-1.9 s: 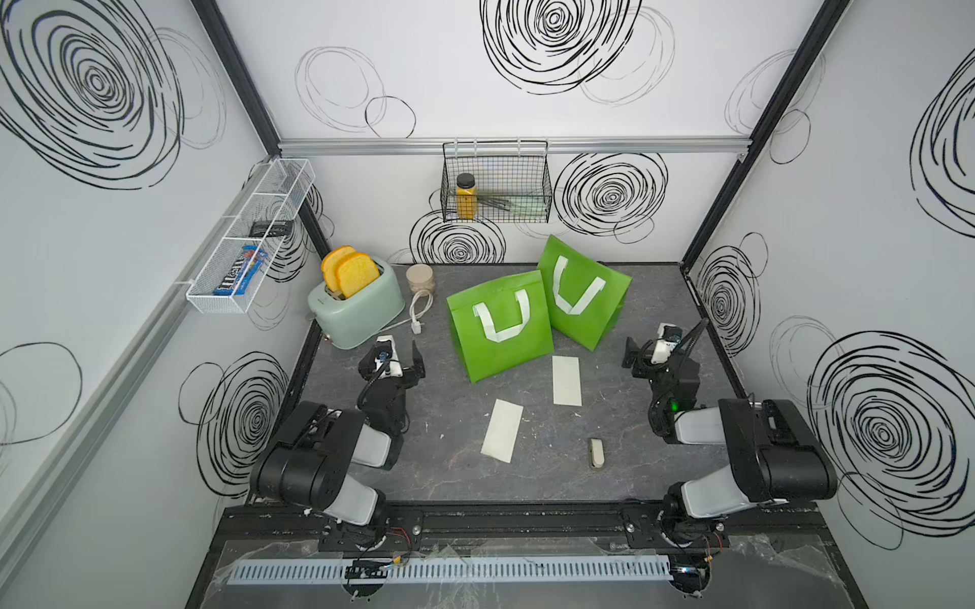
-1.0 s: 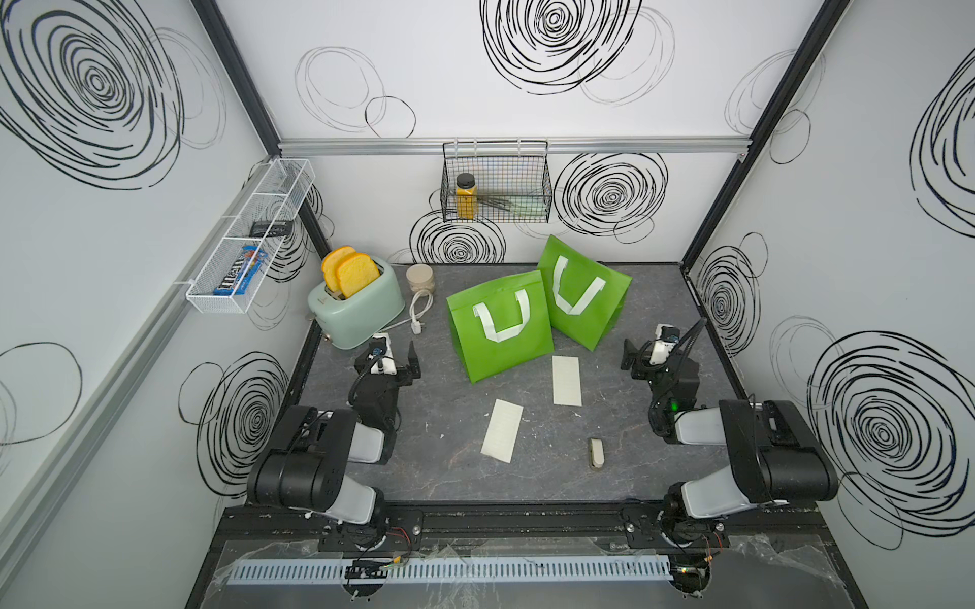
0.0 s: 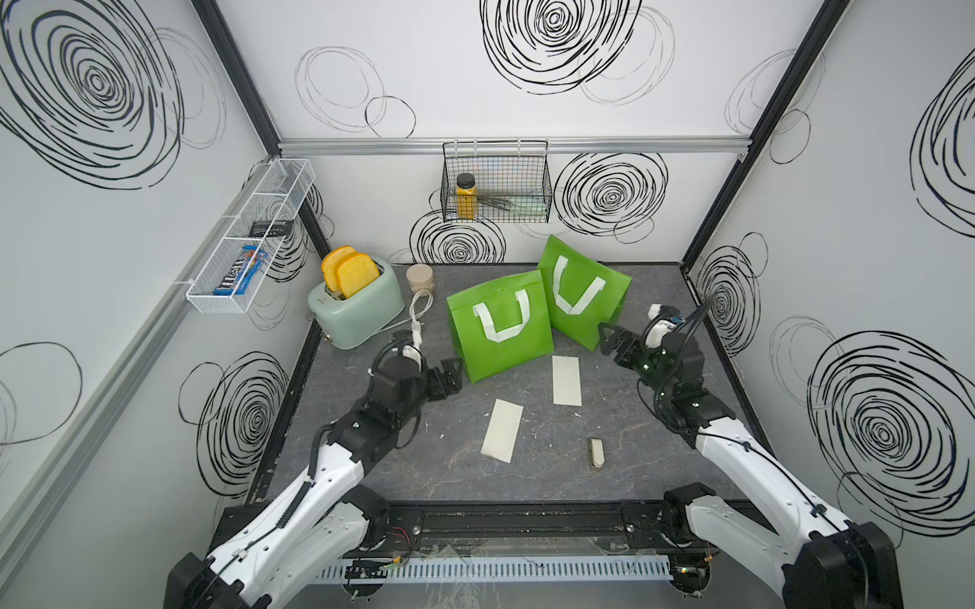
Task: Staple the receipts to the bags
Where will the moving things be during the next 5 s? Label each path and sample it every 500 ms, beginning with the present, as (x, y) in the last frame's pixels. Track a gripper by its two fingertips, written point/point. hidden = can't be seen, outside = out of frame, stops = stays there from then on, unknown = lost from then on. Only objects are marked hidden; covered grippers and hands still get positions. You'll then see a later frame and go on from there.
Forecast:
robot's left gripper: (428, 369)/(462, 363) (488, 421)/(498, 422) (493, 429)/(500, 429) (503, 436)/(509, 436) (503, 438)/(508, 438) (504, 437)/(508, 437) (500, 436)/(503, 435) (491, 432)/(498, 430) (491, 431)/(500, 431) (500, 425)/(504, 425) (503, 426)/(505, 426)
robot's right gripper: (598, 326)/(625, 337) (526, 416)/(551, 415) (523, 423)/(540, 426) (510, 414)/(524, 420) (505, 421)/(517, 427) (508, 433)/(521, 440) (512, 439)/(526, 447) (517, 416)/(533, 424) (516, 433)/(532, 440) (514, 421)/(530, 427) (508, 419)/(521, 426)

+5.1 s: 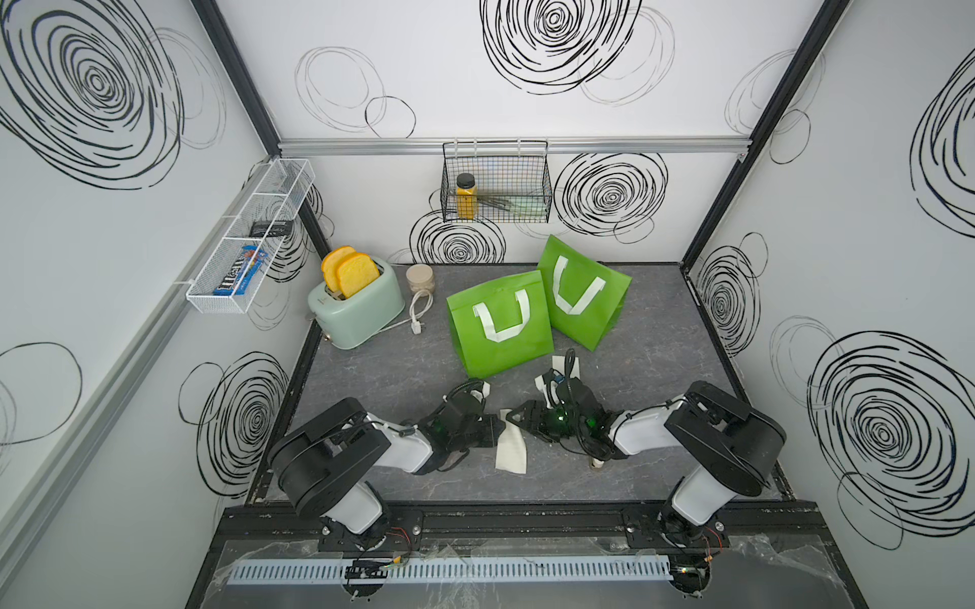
white paper receipt: (510, 443) (504, 448) (504, 445) (504, 443) (505, 436) (505, 414) (504, 385) (506, 374) (509, 355) (513, 336) (512, 321)
robot's left gripper: (504, 427)/(505, 427) (498, 428)/(502, 428) (488, 414)/(501, 412) (499, 420)/(509, 416) (506, 414)/(506, 414) (503, 387)/(503, 387) (496, 357)/(496, 357) (493, 352)/(493, 352) (476, 340)/(483, 333) (456, 303)/(474, 297) (458, 268)/(479, 267)
robot's right gripper: (507, 419)/(519, 426) (513, 429)/(516, 431) (515, 426)/(517, 426) (512, 423)/(515, 423) (513, 421)/(516, 421) (524, 389)/(536, 392) (520, 367)/(524, 368) (510, 370)/(511, 370) (521, 353)/(521, 353) (525, 327)/(525, 327) (519, 312)/(519, 312)

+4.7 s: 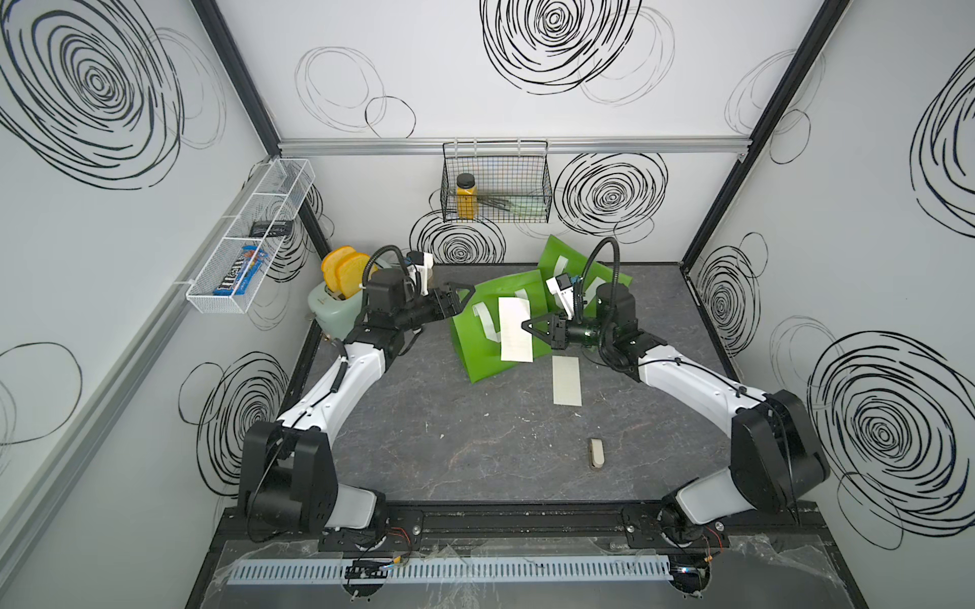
green bag with white handles: (501, 324) (501, 324) (501, 324) (501, 324) (501, 324) (501, 324) (501, 324) (502, 324) (503, 324) (507, 331) (520, 358)
white paper receipt: (515, 329) (510, 316) (508, 311) (506, 310) (503, 309) (503, 309) (502, 310) (500, 311) (501, 311) (505, 319) (520, 346)
robot's left gripper: (453, 293)/(474, 288) (466, 276)/(485, 276) (472, 282)/(488, 284) (471, 267)/(488, 271) (474, 273)/(488, 277) (481, 283)/(493, 288) (482, 285)/(491, 288) (483, 286)/(490, 289) (487, 288)/(488, 289) (493, 296)/(493, 296) (513, 325)/(513, 326)
robot's right gripper: (523, 324)/(523, 324) (516, 306)/(516, 306) (513, 307)/(513, 307) (511, 301)/(511, 301) (508, 302)/(508, 302) (507, 302)/(508, 302) (506, 303)/(506, 303) (505, 303)/(506, 303) (505, 302)/(506, 301) (518, 309)/(533, 304) (563, 346)/(584, 347)

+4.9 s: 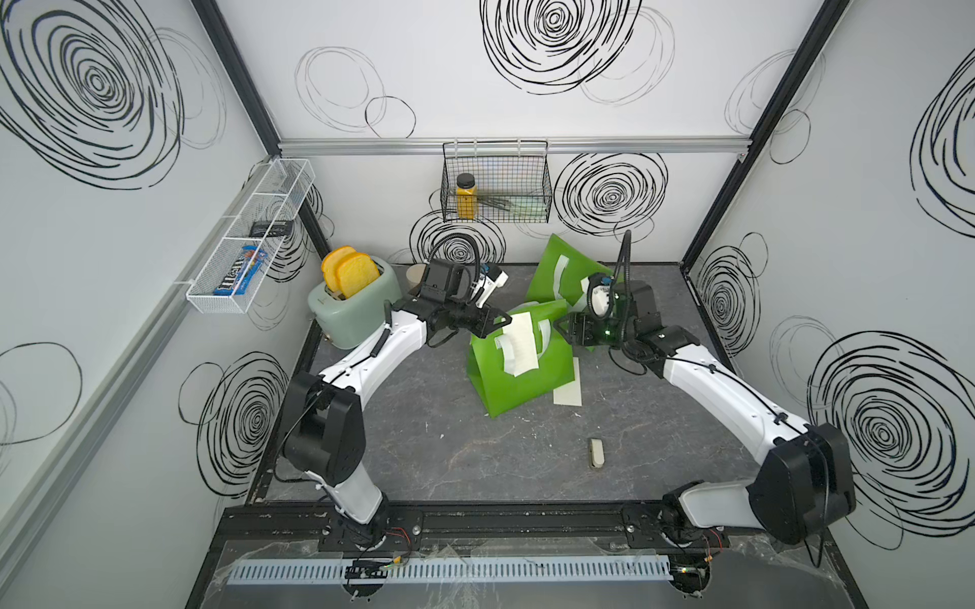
green bag with white handles: (519, 356) (521, 364) (523, 370) stops
white paper receipt: (519, 344) (520, 353) (521, 359) stops
small beige stapler: (596, 454) (596, 454) (596, 454) (597, 454) (585, 410) (555, 342) (535, 319) (528, 318) (526, 321) stops
robot's right gripper: (555, 326)/(576, 325) (584, 422)/(607, 422) (592, 454)/(609, 455) (593, 460)/(603, 460) (581, 414)/(590, 414) (544, 347)/(552, 344) (530, 325)/(539, 321) (525, 326)/(533, 322) (521, 330)/(529, 326) stops

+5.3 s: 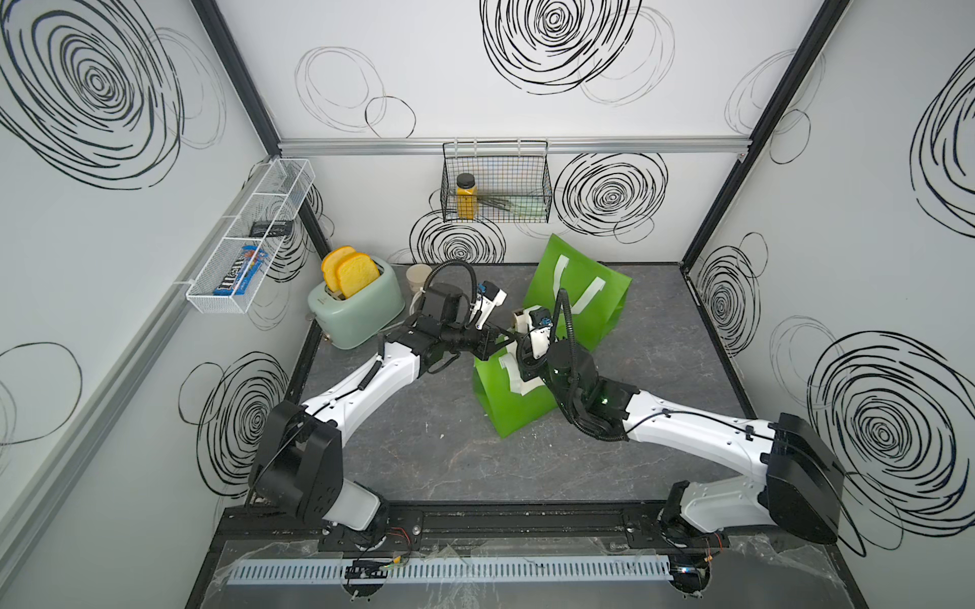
white paper receipt: (524, 365) (524, 365) (524, 367) (526, 368) (524, 370) (524, 372) (521, 373) (523, 373) (526, 367) (527, 370) (526, 386)
small beige stapler: (523, 326) (521, 326) (521, 326) (524, 329) (525, 330) (524, 332) (519, 334) (518, 335) (522, 331) (527, 334) (532, 354)
robot's left gripper: (513, 338)/(514, 338) (512, 338)/(513, 338) (512, 339)/(512, 339) (514, 341)/(514, 341) (516, 342)/(516, 342) (514, 344)/(514, 345) (511, 347)/(511, 347) (512, 347)/(513, 347) (515, 345)/(516, 345) (523, 351)/(523, 352) (524, 367)/(524, 367)
robot's right gripper: (516, 334)/(525, 330) (515, 334)/(524, 331) (516, 336)/(525, 333) (520, 338)/(529, 334) (521, 339)/(530, 336) (518, 342)/(526, 338) (517, 342)/(525, 338) (520, 349)/(528, 345) (527, 360)/(548, 349) (544, 344)/(568, 327) (535, 364)/(550, 328)

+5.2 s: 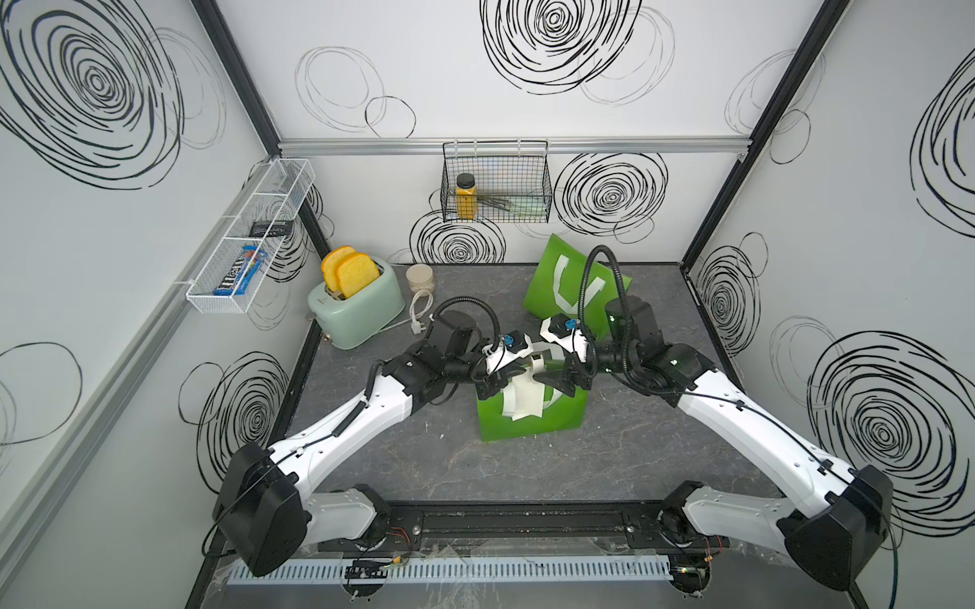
green bag with white handles: (533, 396) (529, 399) (526, 403) (530, 393) (530, 390) (530, 390) (529, 389) (511, 377) (463, 342) (464, 333) (463, 327)
white paper receipt: (526, 391) (521, 396) (518, 399) (523, 388) (524, 387) (524, 386) (523, 383) (509, 368) (464, 333) (462, 324) (459, 318)
small beige stapler: (533, 361) (527, 368) (524, 373) (530, 353) (529, 352) (531, 348) (546, 336) (605, 308) (634, 380) (630, 408) (628, 408)
robot's left gripper: (523, 370)/(524, 370) (520, 375)/(520, 376) (517, 377)/(517, 378) (519, 367)/(519, 368) (521, 362)/(522, 363) (521, 362)/(522, 363) (521, 361)/(521, 362) (498, 343)/(499, 344) (454, 315)/(457, 318) (441, 297)/(461, 314) (425, 276)/(459, 285)
robot's right gripper: (534, 378)/(543, 341) (525, 388)/(526, 360) (525, 383)/(525, 371) (535, 357)/(549, 326) (516, 365)/(539, 345) (522, 353)/(545, 342) (528, 344)/(538, 340) (607, 287)/(618, 287) (628, 378)/(639, 380) (622, 401)/(635, 405) (615, 370)/(639, 377)

